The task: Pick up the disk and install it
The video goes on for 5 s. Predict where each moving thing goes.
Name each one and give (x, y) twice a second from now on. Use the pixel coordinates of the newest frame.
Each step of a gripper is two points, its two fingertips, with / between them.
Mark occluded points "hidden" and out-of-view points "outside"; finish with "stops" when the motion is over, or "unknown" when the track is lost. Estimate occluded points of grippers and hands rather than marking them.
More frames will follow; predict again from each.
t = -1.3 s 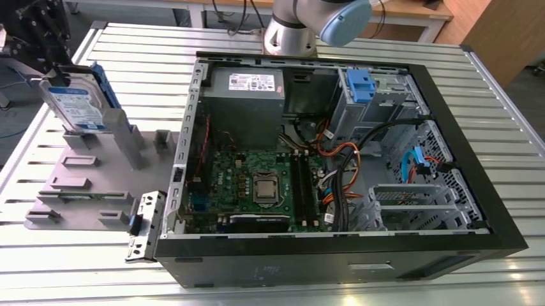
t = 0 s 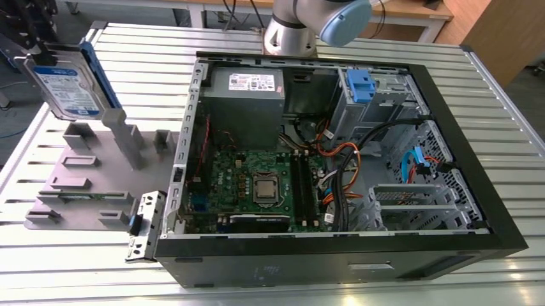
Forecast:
hard disk in blue caddy: (69, 82) (65, 74) (61, 66) (58, 58) (54, 51) (52, 47) (50, 43) (48, 38) (47, 35) stops
black robot gripper: (45, 63)/(52, 56) (39, 53)/(46, 46) (33, 44)/(40, 37) (26, 34)/(34, 27) (21, 25)/(28, 19) (18, 19)/(25, 13) (14, 14)/(22, 8) (11, 8)/(19, 3) (9, 4)/(17, 0) outside outside

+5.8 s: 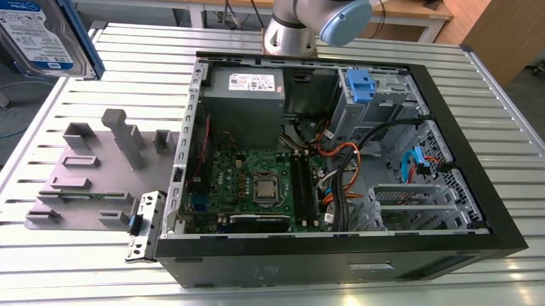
hard disk in blue caddy: (44, 30) (44, 29) (43, 27) (42, 26) (42, 25) (40, 23) (39, 20) (37, 18) (35, 15) (33, 13) (32, 10)

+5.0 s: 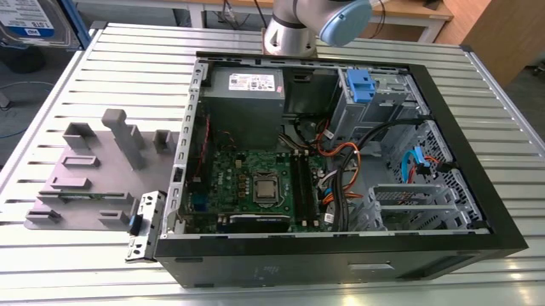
hard disk in blue caddy: (32, 10) (30, 8) (28, 6) (26, 4) (26, 4) (26, 4) (27, 4) (30, 4) (40, 5) (53, 5) (66, 5)

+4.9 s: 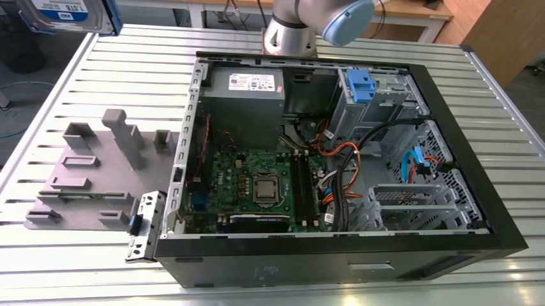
hard disk in blue caddy: (64, 5) (75, 6) (83, 6) (89, 6) (94, 6) (99, 7) (103, 7) (105, 7) stops

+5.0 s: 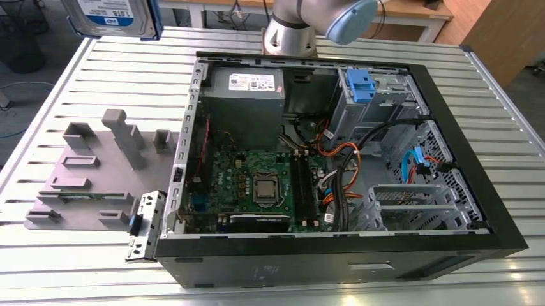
hard disk in blue caddy: (109, 7) (114, 7) (120, 7) (127, 8) (132, 9) (137, 9) (142, 10) (146, 10) (151, 11) (156, 11) (159, 12)

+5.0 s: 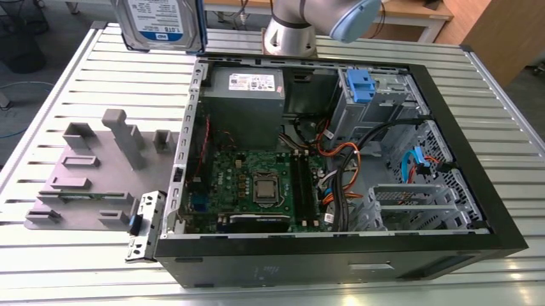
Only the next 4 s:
hard disk in blue caddy: (159, 12) (162, 12) (165, 12) (169, 12) (174, 13) (182, 13) (194, 14) (205, 15) (217, 15)

